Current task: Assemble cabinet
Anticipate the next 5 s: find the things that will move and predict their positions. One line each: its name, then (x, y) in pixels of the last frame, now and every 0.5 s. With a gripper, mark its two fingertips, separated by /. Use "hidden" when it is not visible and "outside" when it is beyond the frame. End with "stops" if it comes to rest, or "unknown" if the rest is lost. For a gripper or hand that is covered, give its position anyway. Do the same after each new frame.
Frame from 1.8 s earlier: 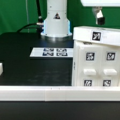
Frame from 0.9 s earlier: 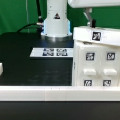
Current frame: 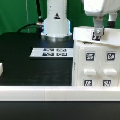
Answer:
white rectangular cabinet top: (100, 35) (100, 35) (100, 35) (101, 35) (103, 35) (104, 35) (104, 35) (107, 35) (109, 35) (110, 36) (102, 37)
white cabinet body with two doors: (99, 66) (99, 66) (99, 66) (99, 65) (99, 65) (100, 65) (101, 65) (103, 65) (104, 66) (104, 66) (99, 66)
gripper: (100, 34)/(110, 28) (100, 33)/(108, 29) (98, 33)/(109, 29) (94, 32)/(112, 30) (93, 31)/(115, 31) (93, 30)/(116, 32) (95, 30)/(117, 32) (99, 29)/(116, 32) (103, 29)/(113, 32) (107, 29)/(107, 32) (110, 29)/(108, 32)

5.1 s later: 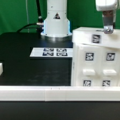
white rectangular cabinet top: (99, 37) (98, 38) (98, 38) (98, 38) (98, 38) (98, 38) (98, 38) (98, 38) (98, 38) (99, 38) (102, 38)
gripper: (110, 30)/(109, 32) (111, 26)/(112, 28) (107, 24)/(117, 26) (97, 24)/outside (91, 24)/outside (84, 26)/outside (90, 29)/(117, 26) (90, 32)/(118, 29) (89, 34)/(118, 32) (93, 34)/(114, 33) (92, 34)/(115, 33)

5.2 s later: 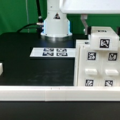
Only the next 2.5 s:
gripper: (91, 33)/(116, 34) (88, 32)/(112, 34) (88, 31)/(107, 35) (90, 30)/(100, 35) (93, 29)/(94, 34) (96, 28)/(93, 34)

